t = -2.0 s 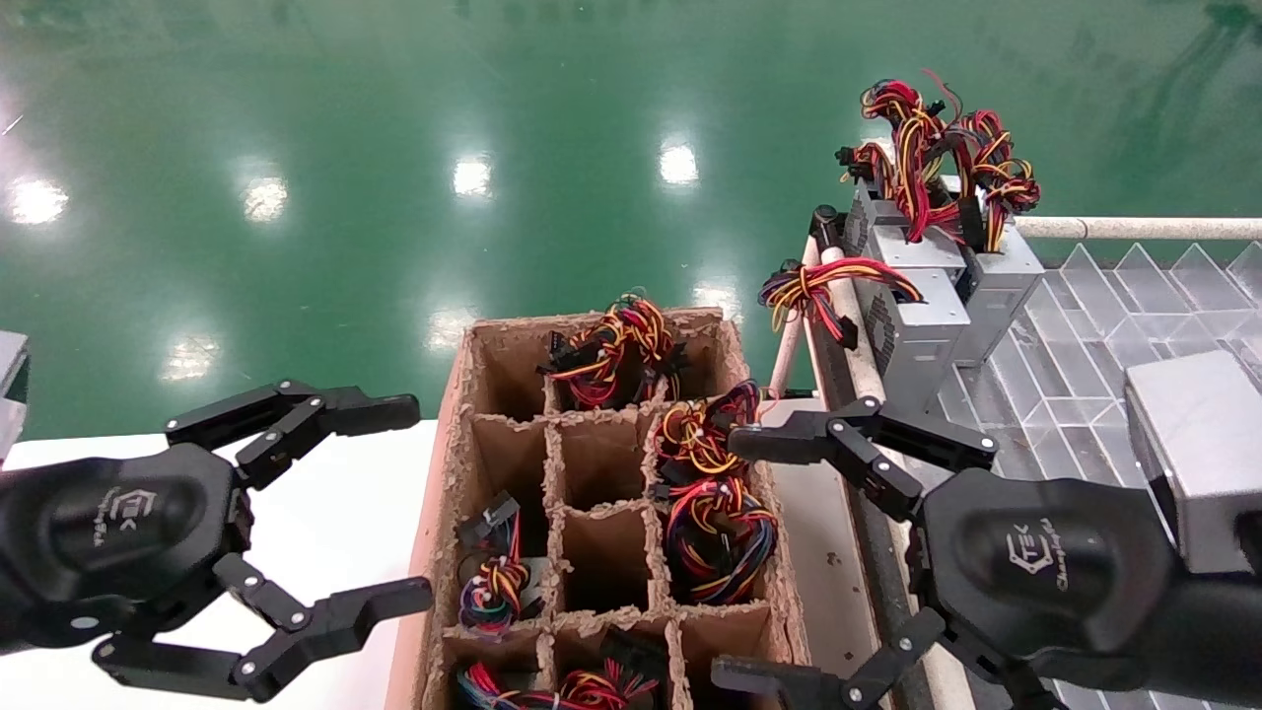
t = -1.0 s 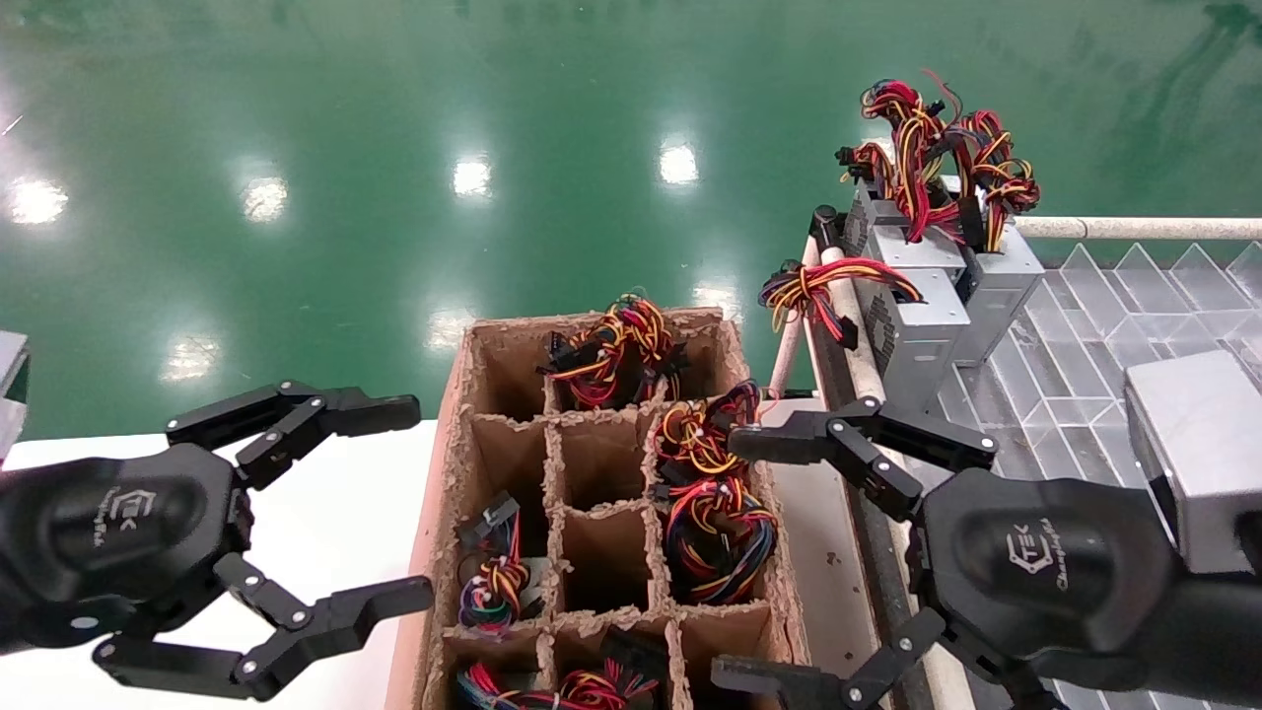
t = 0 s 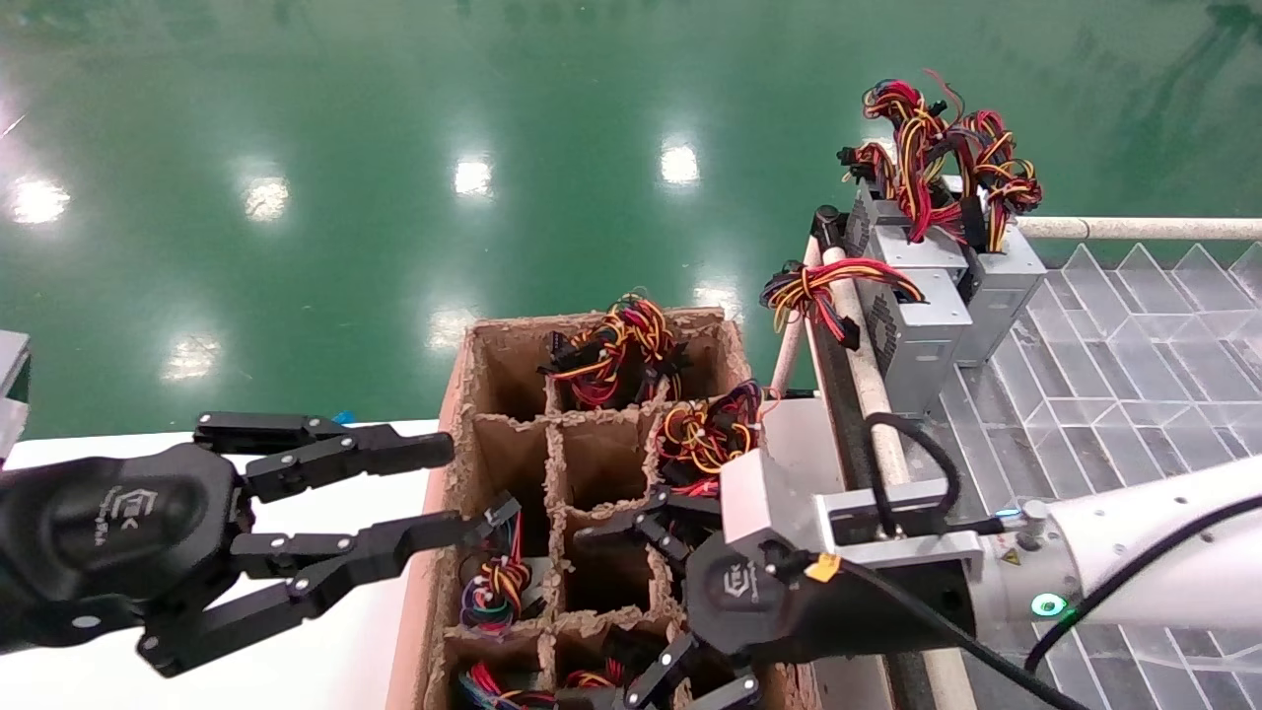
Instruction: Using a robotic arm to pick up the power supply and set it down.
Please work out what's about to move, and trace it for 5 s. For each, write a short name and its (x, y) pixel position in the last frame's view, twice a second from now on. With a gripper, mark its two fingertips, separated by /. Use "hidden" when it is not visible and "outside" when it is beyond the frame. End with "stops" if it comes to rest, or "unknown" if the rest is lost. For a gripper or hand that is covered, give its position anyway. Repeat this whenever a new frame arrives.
grey power supply with coloured cables: (599, 686) (599, 686) (599, 686) (599, 686) (599, 686) (596, 694) (580, 688) (589, 657) (598, 626) (618, 557) (681, 335)
robot's left gripper: (450, 525)/(442, 436) (456, 490)/(453, 464) stops
robot's right gripper: outside/(587, 578) outside/(534, 654) outside/(512, 673) outside/(525, 677) outside outside (520, 705)/(522, 688) (531, 620)/(534, 606) (567, 537)/(569, 526) (579, 418)/(581, 407) (678, 148)/(681, 137)

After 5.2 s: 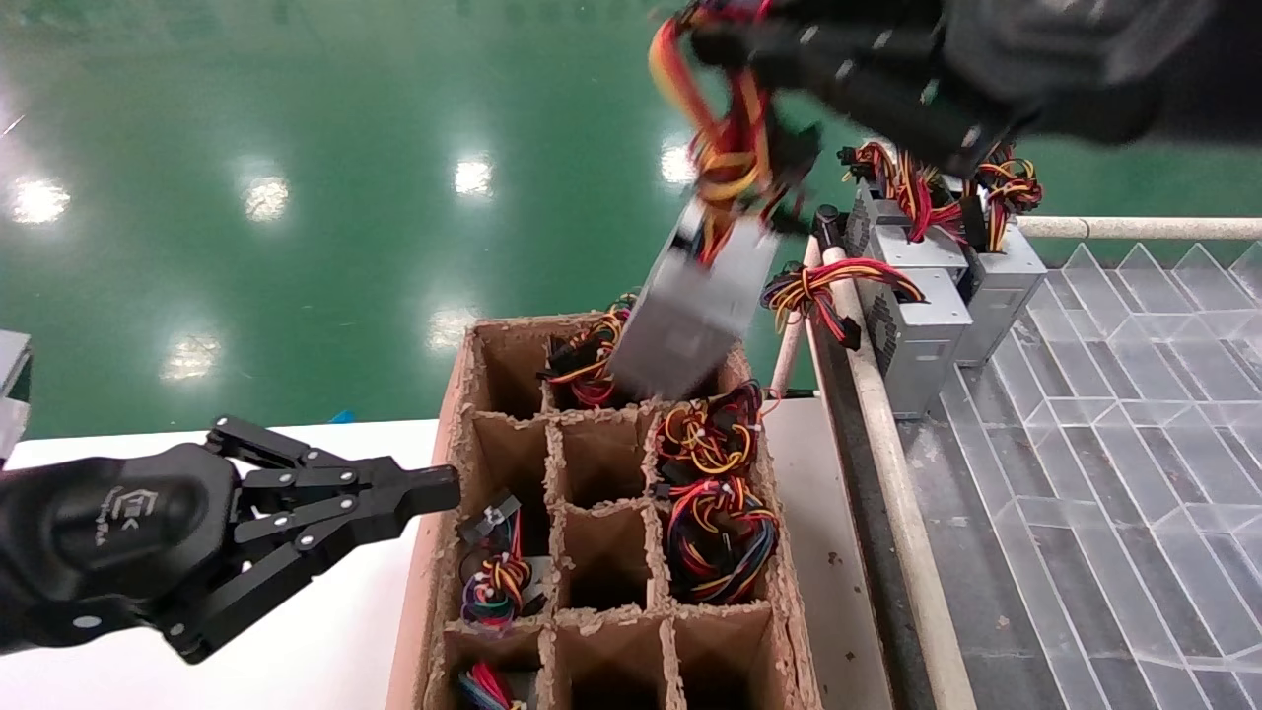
grey power supply with coloured cables: (706, 247) (887, 247) (972, 242) (1034, 236) (1096, 231) (1146, 229) (1139, 254) (1118, 286) (1124, 284) (1082, 292) (1039, 300)
robot's right gripper: (751, 54)/(754, 42) outside outside outside outside outside outside (1249, 98)/(1254, 89) (1242, 106)/(1245, 98) (1182, 167)/(1180, 160) (1114, 158)/(1113, 152)

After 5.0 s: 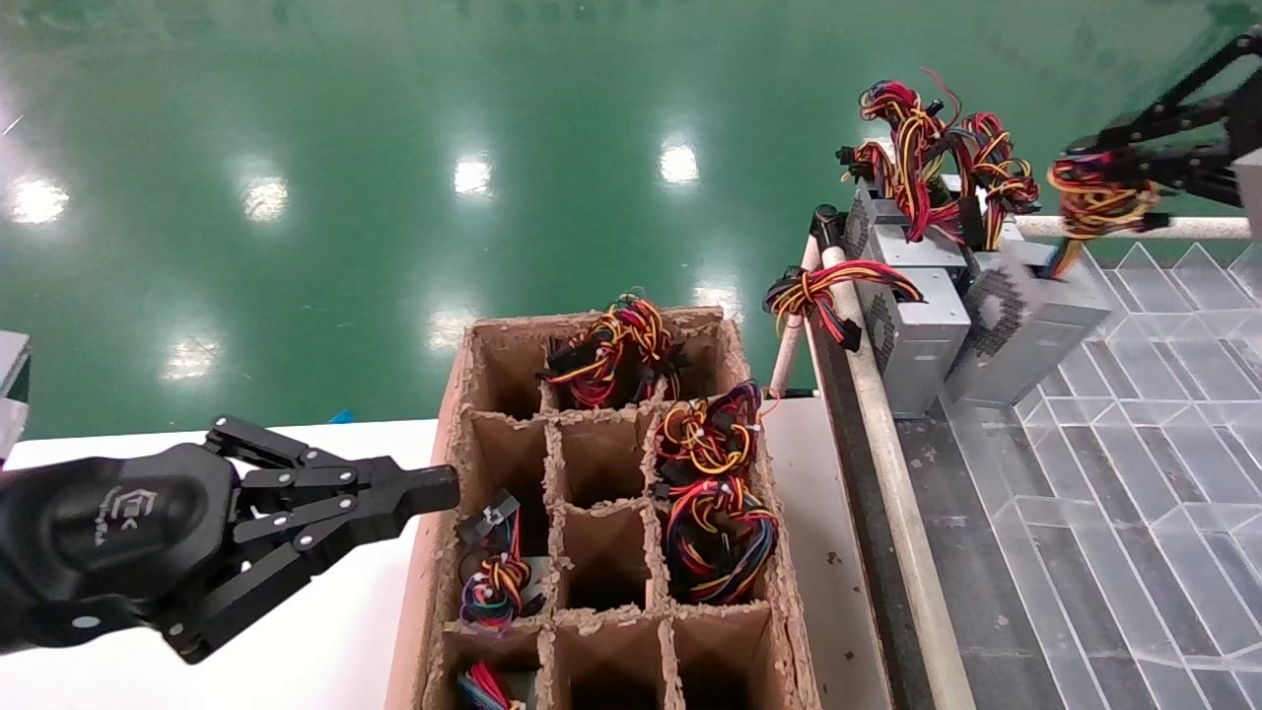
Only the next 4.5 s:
grey power supply with coloured cables: (1039, 300) (1043, 295) (1067, 294) (1021, 308) (1018, 313) (1014, 318) stops
robot's right gripper: (1114, 158)/(1113, 152) (1120, 141)/(1119, 135) (1129, 147)/(1127, 141) (1043, 172)/(1041, 167) (1006, 194)/(1004, 189) (1005, 203)/(1002, 188) (1015, 204)/(1005, 152) (982, 191)/(974, 91) (903, 246)/(911, 126) (835, 326)/(855, 204)

